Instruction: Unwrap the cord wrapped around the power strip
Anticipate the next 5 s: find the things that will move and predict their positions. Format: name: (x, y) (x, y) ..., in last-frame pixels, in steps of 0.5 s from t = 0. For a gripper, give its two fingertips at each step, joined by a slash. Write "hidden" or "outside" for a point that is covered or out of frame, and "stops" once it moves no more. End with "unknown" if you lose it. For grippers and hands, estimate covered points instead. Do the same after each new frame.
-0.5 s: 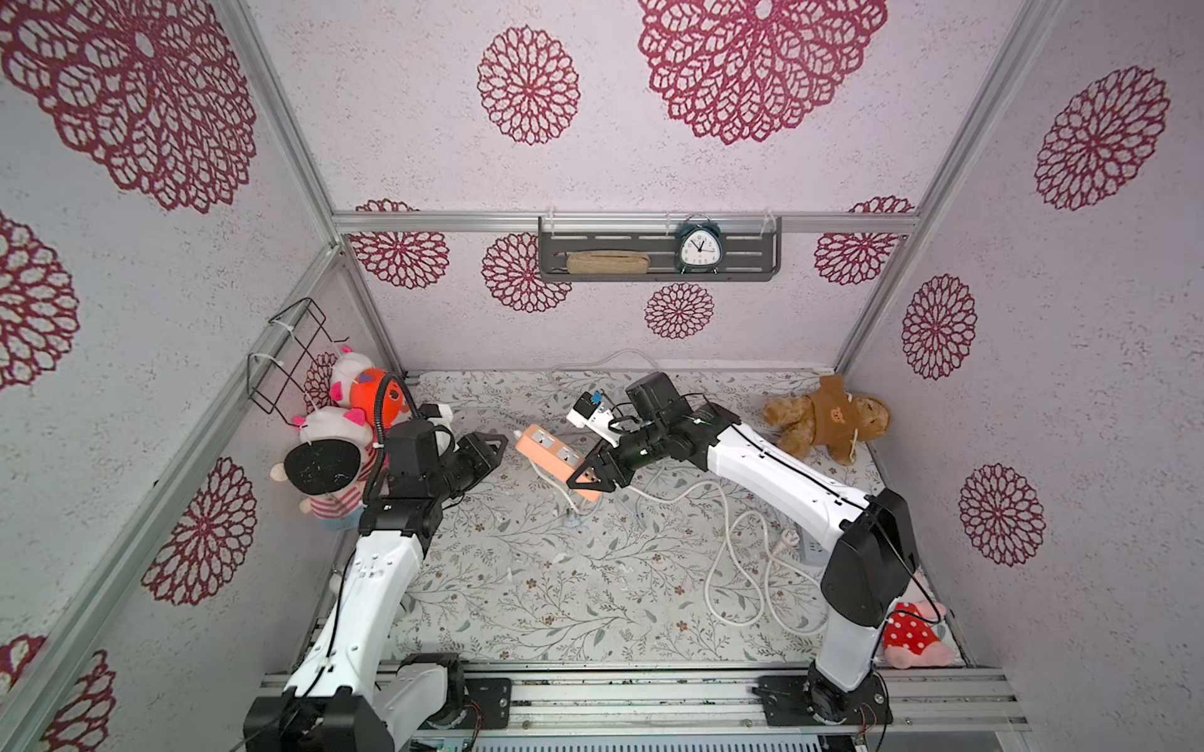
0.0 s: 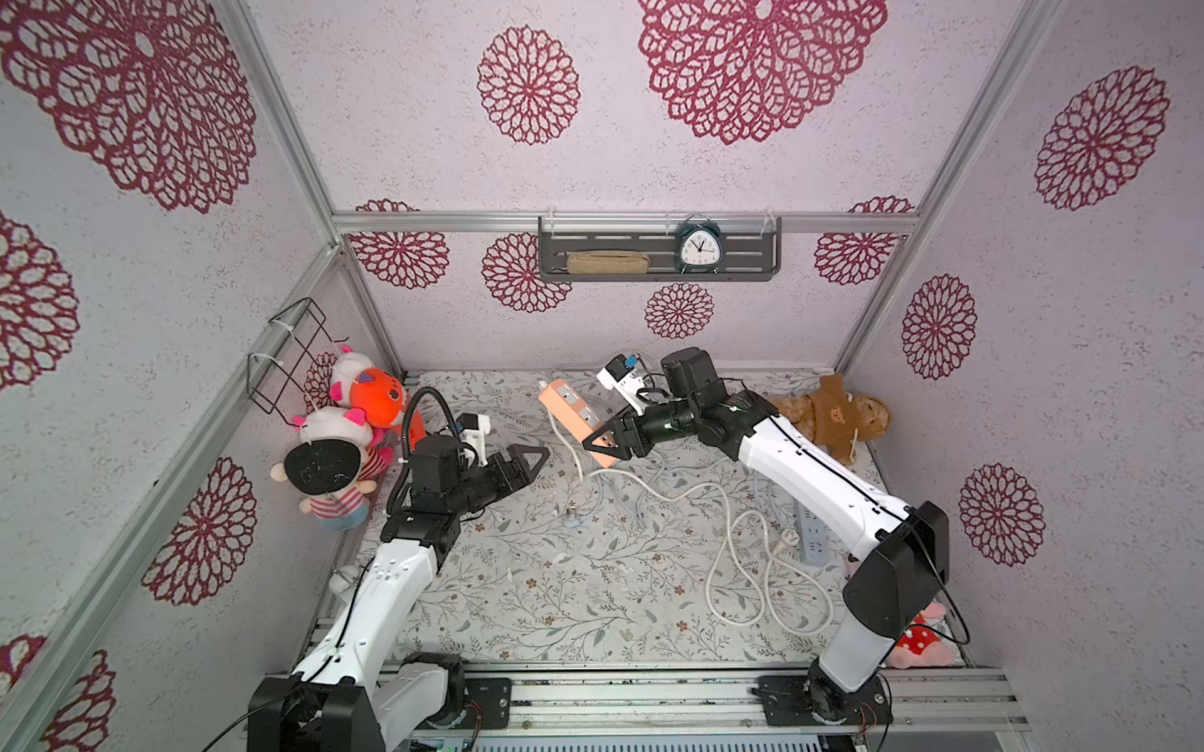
orange power strip with white cord: (579, 421) (580, 420) (581, 419) (589, 428) (600, 443) (594, 466) (558, 486) (524, 495) (516, 494) (517, 489) (515, 483)
robot's left gripper: (524, 467)/(548, 453) (546, 451)/(567, 441) (560, 434)/(561, 434) (551, 446)/(553, 446) (508, 443)/(509, 442) (491, 447)/(491, 446) (469, 507)/(489, 492) (438, 515)/(462, 496) (439, 511)/(463, 492) (439, 506)/(471, 482) (441, 501)/(472, 478)
robot's right gripper: (583, 446)/(594, 435) (579, 444)/(590, 436) (582, 441)/(593, 433) (593, 444)/(607, 432) (613, 465)/(625, 447) (624, 481)/(637, 464) (571, 508)/(582, 490) (534, 522)/(545, 503) (522, 507)/(535, 489) (519, 509)/(537, 485) (517, 499)/(536, 474)

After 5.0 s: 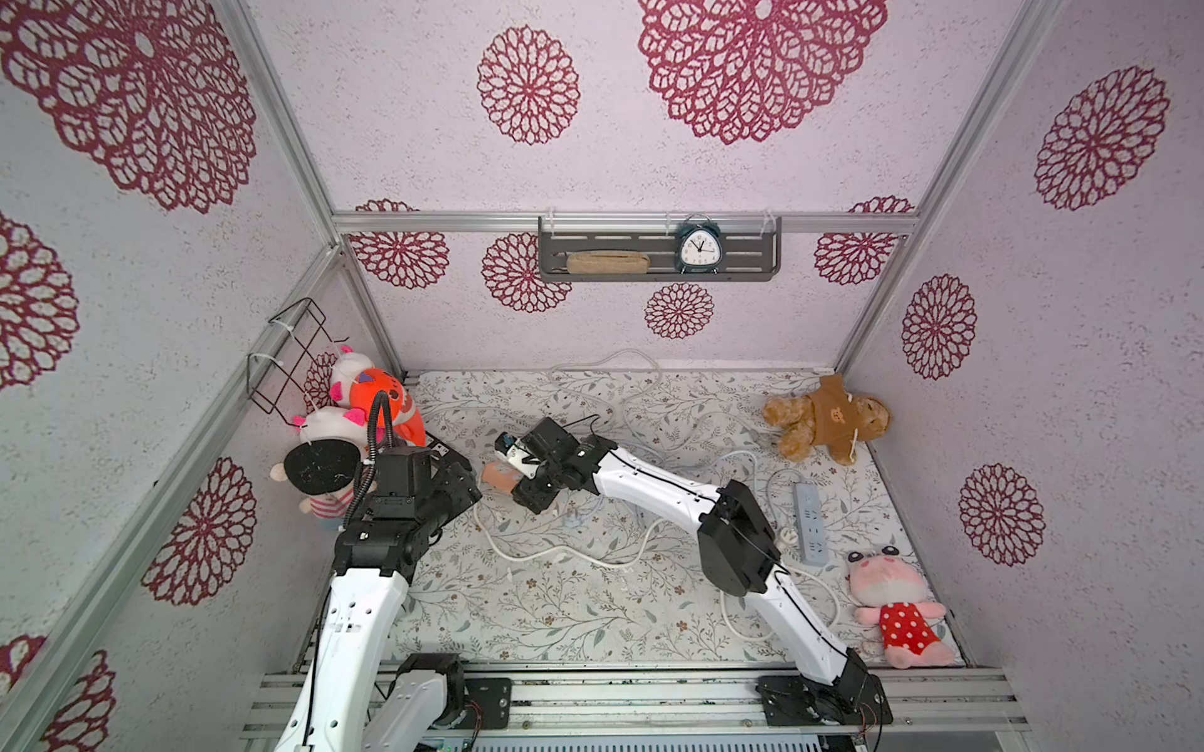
robot's left gripper: (441, 501)/(472, 478) (484, 462)/(499, 453) (495, 471)/(507, 465) (501, 478)/(502, 477) (503, 483)/(503, 483) (503, 469)/(505, 467) (495, 474)/(512, 465) (476, 444)/(517, 428) (434, 469)/(481, 461) (410, 472)/(457, 459) (403, 475)/(448, 459)
robot's right gripper: (517, 499)/(536, 474) (581, 466)/(599, 452) (626, 458)/(647, 448) (649, 461)/(670, 452) (654, 458)/(676, 450) (661, 461)/(683, 453) (686, 455)/(713, 450) (745, 473)/(792, 478) (765, 488)/(813, 494) (768, 469)/(817, 474) (777, 478)/(826, 485)

